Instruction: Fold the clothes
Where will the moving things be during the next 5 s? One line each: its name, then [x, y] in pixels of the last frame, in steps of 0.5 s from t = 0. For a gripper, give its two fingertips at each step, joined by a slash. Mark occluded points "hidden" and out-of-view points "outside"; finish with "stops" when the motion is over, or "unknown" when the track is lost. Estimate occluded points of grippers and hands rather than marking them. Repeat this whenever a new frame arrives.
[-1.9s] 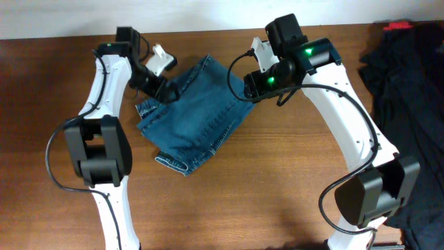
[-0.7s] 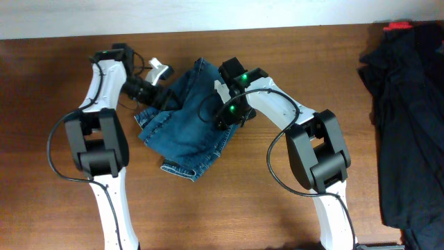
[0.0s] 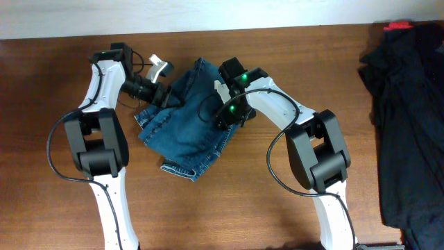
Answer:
folded blue jeans: [189, 120] [189, 120] [189, 120] [190, 121] [191, 121] [196, 124] [144, 123] [86, 121] [50, 120] [46, 119] [46, 119]
robot's left gripper: [169, 98]/[185, 103] [162, 82]/[180, 90] [174, 99]/[189, 103] [180, 99]/[191, 103] [185, 102]/[196, 107] [193, 112]/[194, 113] [143, 114]/[145, 113] [64, 115]/[67, 113] [21, 116]/[35, 112] [2, 100]/[34, 89] [98, 91]/[101, 91]
robot's right gripper: [218, 128]/[236, 120] [218, 128]/[236, 120] [218, 128]/[236, 121] [218, 129]/[236, 121] [218, 129]/[236, 121] [222, 128]/[240, 120] [272, 53]/[307, 41] [298, 49]/[334, 41] stops

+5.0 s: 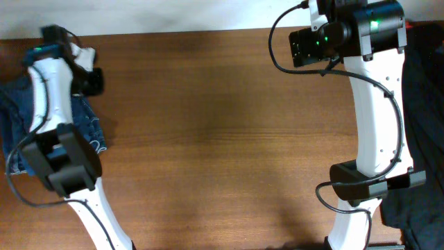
folded blue jeans: [46, 119] [40, 120] [33, 121] [26, 122] [26, 122] [26, 122] [34, 130] [39, 133] [43, 136] [47, 138] [47, 138]
robot's left gripper: [98, 91]/[101, 91] [91, 135]/[94, 134] [72, 147]/[74, 146] [44, 87]/[44, 87] outside/[0, 78] [19, 101]/[20, 100] [41, 117]/[41, 117] [46, 120]/[47, 119] [24, 84]/[59, 70] [54, 60]/[94, 51] [94, 100]/[135, 99]
robot's right gripper: [297, 52]/[333, 44] [297, 52]/[333, 44] [297, 52]/[333, 44] [297, 52]/[333, 43] [293, 54]/[328, 45] [291, 59]/[326, 51] [291, 60]/[326, 51] [291, 60]/[327, 50] [288, 61]/[328, 50] [319, 53]/[360, 50] [347, 73]/[386, 79]

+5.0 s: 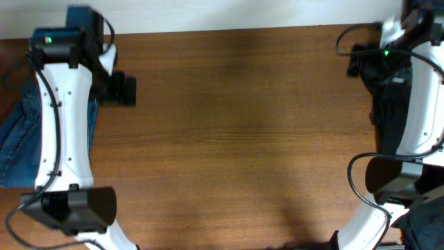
robot's left gripper: [94, 100]/[135, 99] [110, 167]/[147, 162] [81, 163]/[126, 157] [95, 174]/[133, 168] [101, 179]/[138, 174] [103, 181]/[139, 177] [103, 181]/[139, 177] [103, 181]/[139, 177] [103, 181]/[139, 177] [101, 179]/[138, 175] [100, 174]/[140, 170]
robot's right gripper: [347, 73]/[386, 79] [340, 146]/[381, 153] [337, 156]/[379, 159] [322, 155]/[358, 158] [313, 161]/[347, 165] [315, 132]/[351, 131] [309, 144]/[345, 138] [310, 152]/[347, 147] stops

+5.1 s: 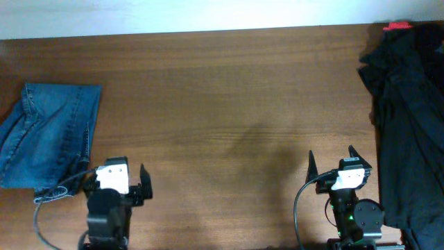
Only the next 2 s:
robot's left gripper: [104, 172]/[143, 167] [95, 160]/[135, 152] [103, 165]/[141, 160] stops

